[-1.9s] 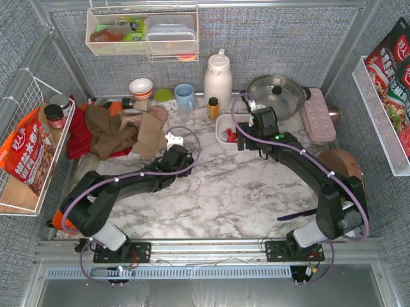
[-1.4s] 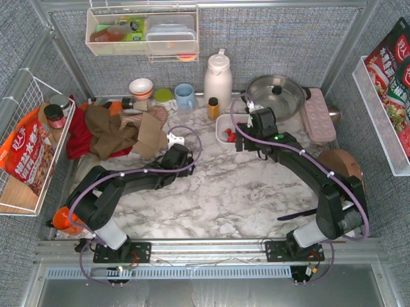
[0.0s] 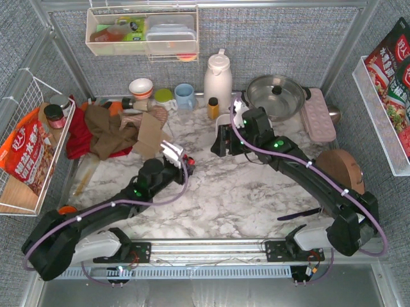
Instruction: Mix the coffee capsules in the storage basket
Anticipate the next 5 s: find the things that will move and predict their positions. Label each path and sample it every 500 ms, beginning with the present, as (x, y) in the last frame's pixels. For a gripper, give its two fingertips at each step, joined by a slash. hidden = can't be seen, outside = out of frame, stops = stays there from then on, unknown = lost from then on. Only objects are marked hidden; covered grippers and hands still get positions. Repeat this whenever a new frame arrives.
red coffee capsule: (191, 162) (195, 162) (196, 164) (198, 163) (200, 164) hidden hidden hidden hidden hidden hidden
robot's left gripper: (189, 162)/(195, 166) (195, 159)/(201, 166) (198, 158)/(204, 165) (199, 158)/(205, 164) (195, 155)/(208, 170) (176, 158)/(197, 166) (178, 162)/(196, 164) (183, 169)/(197, 171) (187, 169)/(193, 170) (203, 168)/(209, 172) (216, 165)/(221, 171)
robot's right gripper: (211, 150)/(225, 146) (197, 155)/(208, 152) (194, 160)/(202, 158) (197, 160)/(201, 159) (200, 158)/(204, 157) (236, 131)/(241, 130) (250, 125)/(264, 123) (246, 137)/(260, 136) (238, 143)/(251, 141) (222, 158)/(237, 155) (211, 165)/(223, 163)

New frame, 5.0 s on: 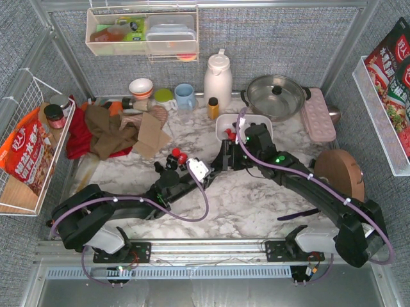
robot's left gripper: (216, 165)/(221, 171) (214, 162)/(221, 171) (191, 160)/(206, 169) (175, 163)/(191, 167) (178, 164)/(189, 168) (182, 167)/(192, 171) (184, 167)/(194, 171) (186, 168)/(191, 171) (197, 158)/(201, 163) (204, 157)/(208, 163) (205, 157)/(210, 162)
robot's right gripper: (211, 165)/(223, 164) (212, 166)/(218, 165) (233, 142)/(241, 141) (248, 127)/(263, 127) (246, 134)/(261, 134) (241, 136)/(256, 135) (240, 136)/(255, 136) (238, 138)/(253, 138) (209, 154)/(222, 152) (202, 157)/(213, 155) (202, 157)/(208, 156)

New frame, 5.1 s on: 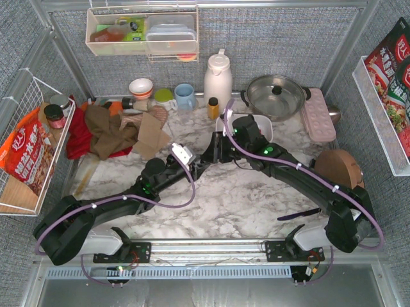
black coffee capsule: (204, 159) hidden hidden hidden hidden hidden hidden hidden hidden hidden (268, 134)
black coffee capsule: hidden hidden hidden hidden hidden hidden hidden (182, 164) (189, 161) (200, 156) (200, 158)
robot's left gripper: (204, 155)/(211, 164) (182, 152)/(201, 162) (165, 160)/(186, 163) (156, 166)/(177, 166) (156, 174)/(172, 174) (162, 167)/(175, 168) (164, 173)/(173, 174) (171, 168)/(179, 170) (192, 156)/(197, 163) (200, 153)/(205, 161) (203, 154)/(208, 162)
robot's right gripper: (202, 157)/(208, 156) (236, 136)/(244, 135) (261, 123)/(273, 124) (256, 128)/(272, 129) (241, 141)/(256, 140) (238, 144)/(253, 143) (236, 146)/(251, 144) (230, 148)/(244, 146) (205, 151)/(218, 149) (198, 154)/(209, 153) (198, 158)/(204, 157)

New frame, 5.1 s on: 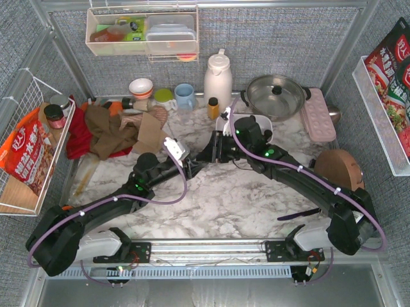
robot's left gripper: (203, 154)/(209, 162) (193, 148)/(208, 165) (172, 156)/(191, 166) (167, 160)/(186, 167) (166, 161)/(186, 168) (152, 161)/(174, 160) (148, 166)/(163, 161) (151, 161)/(163, 154) (152, 169)/(162, 162) (155, 166)/(162, 162) (162, 154)/(169, 151)
robot's right gripper: (198, 158)/(203, 157) (206, 152)/(211, 152) (251, 123)/(258, 123) (258, 127)/(273, 128) (250, 134)/(264, 135) (243, 129)/(258, 130) (232, 149)/(247, 147) (230, 150)/(245, 147) stops

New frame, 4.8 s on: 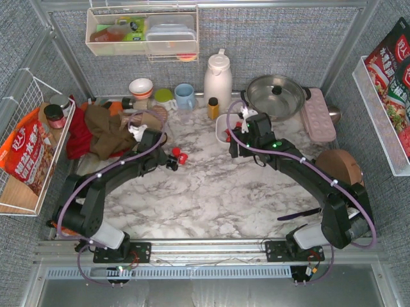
black coffee capsule: hidden (188, 158) (202, 165) (203, 166) (205, 163) (219, 153) hidden hidden hidden hidden hidden
robot's left gripper: (159, 159)/(165, 156) (185, 155)/(192, 157) (201, 162)/(206, 168) (206, 160)/(211, 167) (205, 159)/(212, 168) (178, 154)/(198, 166) (158, 162)/(180, 161) (159, 164)/(178, 163) (164, 162)/(180, 162) (169, 167)/(179, 167) (169, 165)/(179, 166)
robot's right gripper: (229, 150)/(244, 147) (218, 151)/(230, 146) (207, 159)/(217, 154) (202, 167)/(210, 163) (204, 165)/(207, 164) (226, 146)/(230, 145) (230, 121)/(234, 121) (228, 127)/(241, 127) (226, 142)/(239, 140) (223, 145)/(236, 143) (222, 147)/(235, 145)

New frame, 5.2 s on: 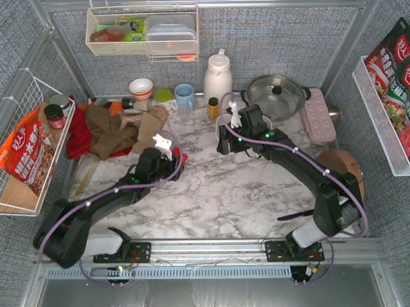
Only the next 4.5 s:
black coffee capsule: hidden hidden hidden (204, 170) (216, 151) (228, 131) (231, 125) hidden hidden hidden
robot's left gripper: (174, 166)/(183, 169) (191, 170)/(199, 179) (199, 172)/(206, 182) (199, 170)/(208, 181) (176, 162)/(197, 174) (156, 161)/(176, 157) (159, 160)/(179, 158) (159, 159)/(178, 157) (165, 157)/(180, 158) (168, 159)/(178, 159)
robot's right gripper: (217, 150)/(229, 146) (196, 171)/(207, 165) (194, 176)/(202, 172) (197, 176)/(200, 174) (213, 147)/(219, 145) (232, 114)/(237, 114) (220, 121)/(233, 119) (222, 138)/(236, 135) (216, 143)/(230, 139) (216, 145)/(229, 141)

